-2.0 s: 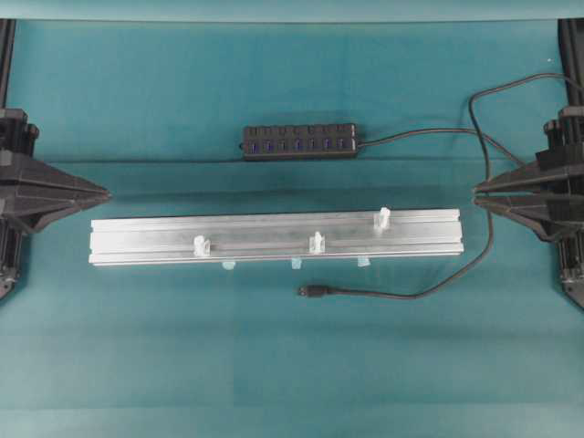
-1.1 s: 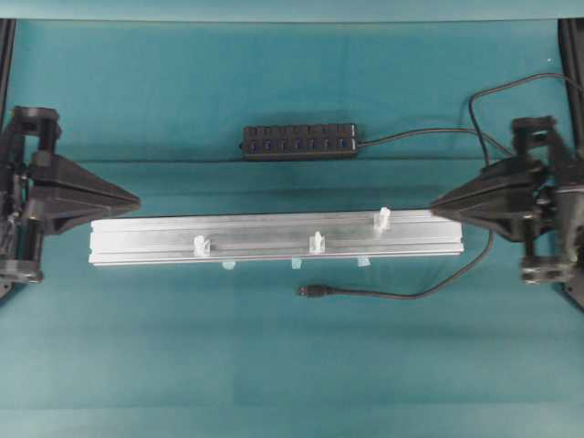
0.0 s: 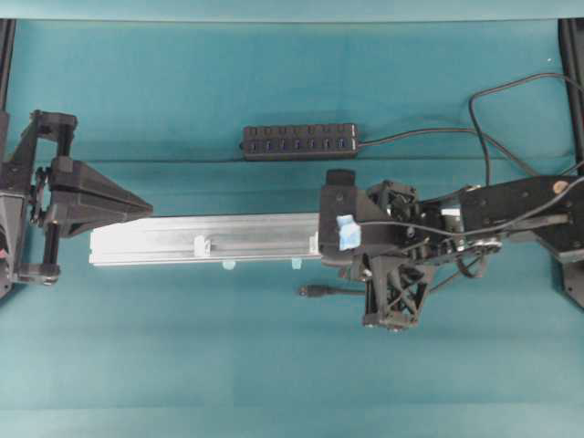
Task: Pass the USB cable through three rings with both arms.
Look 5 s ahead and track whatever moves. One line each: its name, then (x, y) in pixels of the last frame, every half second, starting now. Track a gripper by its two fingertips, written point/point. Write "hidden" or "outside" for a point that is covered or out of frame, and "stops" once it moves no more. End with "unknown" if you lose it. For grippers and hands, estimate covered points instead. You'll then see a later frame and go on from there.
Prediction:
black USB cable: (489, 219) (489, 219) (489, 219) (489, 219) (489, 219) (489, 219) (488, 219) (487, 219) (491, 217) (506, 205) (517, 192)
robot's right gripper: (341, 274)/(341, 274) (337, 290)/(338, 270) (334, 322)/(336, 257) (326, 325)/(328, 264) (328, 322)/(329, 262) (331, 323)/(331, 264) (333, 316)/(333, 272) (332, 300)/(332, 297) (333, 300)/(333, 297) (374, 282)/(373, 279) (410, 260)/(410, 257)

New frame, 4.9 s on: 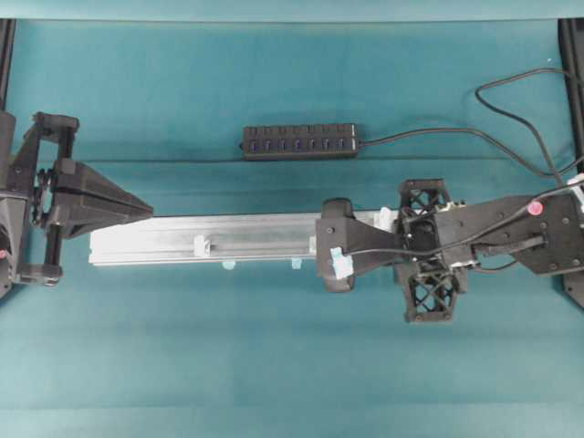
black USB cable: (516, 193) (520, 184) (524, 175) (527, 169) (524, 165) (517, 164) (512, 164) (510, 164) (508, 164) stops
robot's left gripper: (150, 209)/(150, 211) (150, 209)/(150, 211) (150, 209)/(150, 211) (150, 209)/(150, 211) (151, 209)/(151, 211) (152, 207)/(152, 209) (152, 206)/(152, 208) (152, 205)/(152, 207) (196, 202)/(196, 203) (246, 188)/(246, 194) (298, 182)/(303, 232)
robot's right gripper: (406, 260)/(405, 258) (437, 239)/(437, 236) (462, 220)/(462, 217) (456, 219)/(456, 216) (441, 215)/(441, 212) (420, 218)/(420, 215) (405, 219)/(405, 216) (399, 219)/(399, 217) (398, 221)/(398, 219) (397, 222)/(397, 220) (394, 220)/(394, 217)

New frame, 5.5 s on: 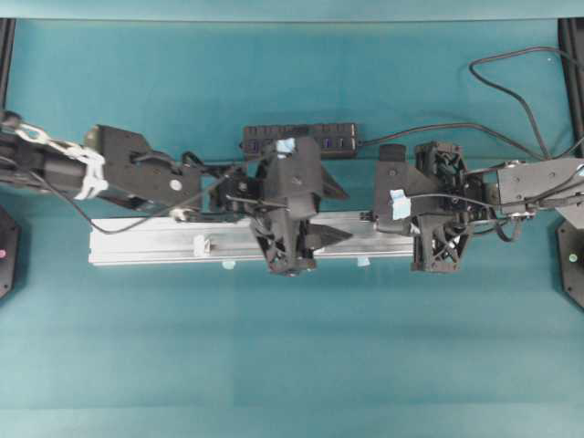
black USB cable: (503, 164) (503, 164) (503, 164) (503, 164) (503, 164) (503, 164) (502, 164) (499, 166) (495, 166) (489, 165) (483, 164)
robot's left gripper: (349, 194)/(354, 238) (363, 194)/(368, 232) (368, 197)/(373, 234) (372, 197)/(377, 235) (373, 199)/(378, 236) (369, 214)/(370, 227) (369, 214)/(370, 227) (366, 215)/(368, 228) (361, 217)/(363, 229) (353, 206)/(354, 220) (344, 201)/(344, 215)
robot's right gripper: (392, 219)/(393, 216) (391, 219)/(391, 217) (390, 219)/(391, 217) (388, 219)/(389, 217) (388, 219)/(389, 217) (388, 219)/(388, 217) (388, 219)/(388, 216) (388, 236)/(390, 200) (388, 241)/(390, 191) (378, 236)/(381, 187) (365, 232)/(368, 186)

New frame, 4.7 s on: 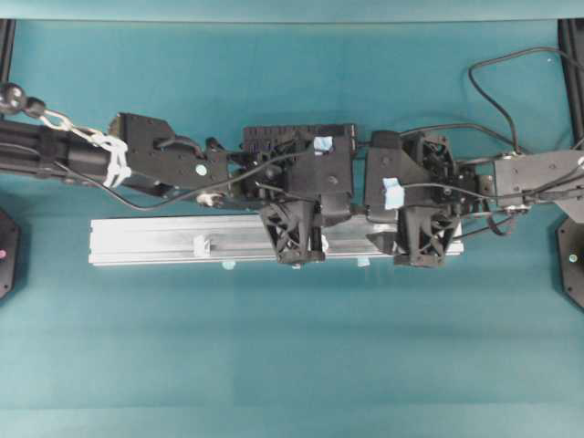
black USB cable: (486, 164) (482, 164) (481, 164) (481, 164) (481, 165) (482, 171) (478, 174) (474, 178) (469, 181) (465, 183) (463, 183)
robot's left gripper: (353, 203)/(354, 216) (341, 201)/(342, 215) (341, 201)/(342, 215) (341, 202)/(341, 216) (316, 184)/(319, 239) (282, 187)/(284, 237) (280, 187)/(282, 238) (277, 187)/(279, 238) (271, 189)/(272, 240) (269, 198)/(269, 249) (273, 213)/(275, 262)
robot's right gripper: (370, 234)/(373, 186) (365, 228)/(367, 190) (354, 215)/(354, 208) (352, 213)/(352, 209) (356, 218)/(356, 215) (358, 230)/(358, 226) (352, 238)/(352, 235) (339, 243)/(339, 239) (333, 245)/(333, 241) (321, 242)/(321, 239) (321, 243)/(321, 239)

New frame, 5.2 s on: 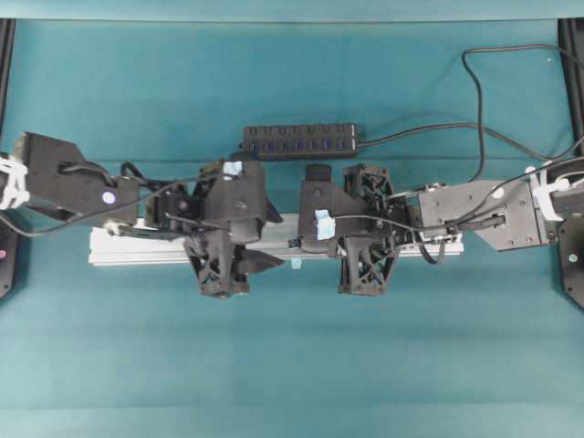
black USB cable: (463, 183) (463, 183) (462, 183) (462, 183) (459, 183) (449, 184) (441, 186) (437, 187) (435, 188) (434, 189) (431, 190)
robot's left gripper: (282, 217)/(284, 265) (292, 223)/(294, 270) (298, 225)/(300, 255) (305, 234)/(306, 248) (297, 240)/(297, 254) (287, 242)/(287, 256) (264, 237)/(264, 252) (262, 238)/(262, 253) (259, 238)/(259, 253) (257, 230)/(257, 245) (239, 205)/(241, 254)
robot's right gripper: (321, 243)/(321, 239) (321, 243)/(321, 239) (321, 243)/(321, 239) (321, 243)/(321, 239) (321, 253)/(322, 231) (318, 260)/(321, 207) (302, 260)/(305, 206) (278, 260)/(282, 209) (277, 243)/(278, 241) (275, 240)/(275, 238) (269, 241)/(269, 239)

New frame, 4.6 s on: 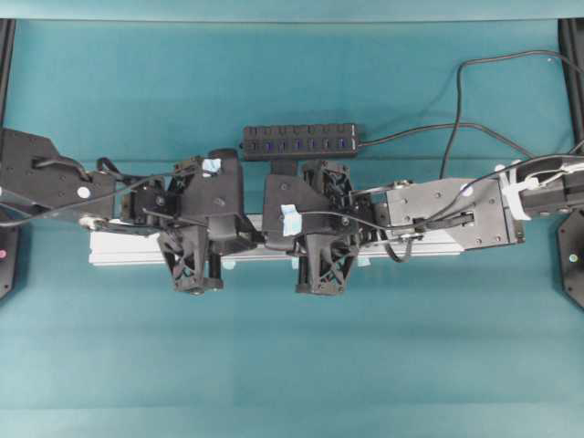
black USB cable: (433, 189) (430, 190) (421, 194) (410, 198) (402, 202) (397, 204) (386, 209) stops
robot's left gripper: (257, 229)/(258, 244) (228, 203)/(229, 253) (184, 203)/(185, 253) (170, 205)/(173, 254) (155, 208)/(157, 256) (151, 212)/(153, 260) (151, 212)/(152, 260) (153, 218)/(155, 265) (181, 215)/(186, 259) (194, 220)/(199, 259) (195, 240)/(196, 253)
robot's right gripper: (274, 240)/(275, 238) (268, 241)/(268, 239) (255, 243)/(256, 241) (246, 244)/(246, 242) (235, 244)/(235, 242) (228, 244)/(229, 242) (212, 243)/(212, 241) (208, 243)/(208, 241) stops

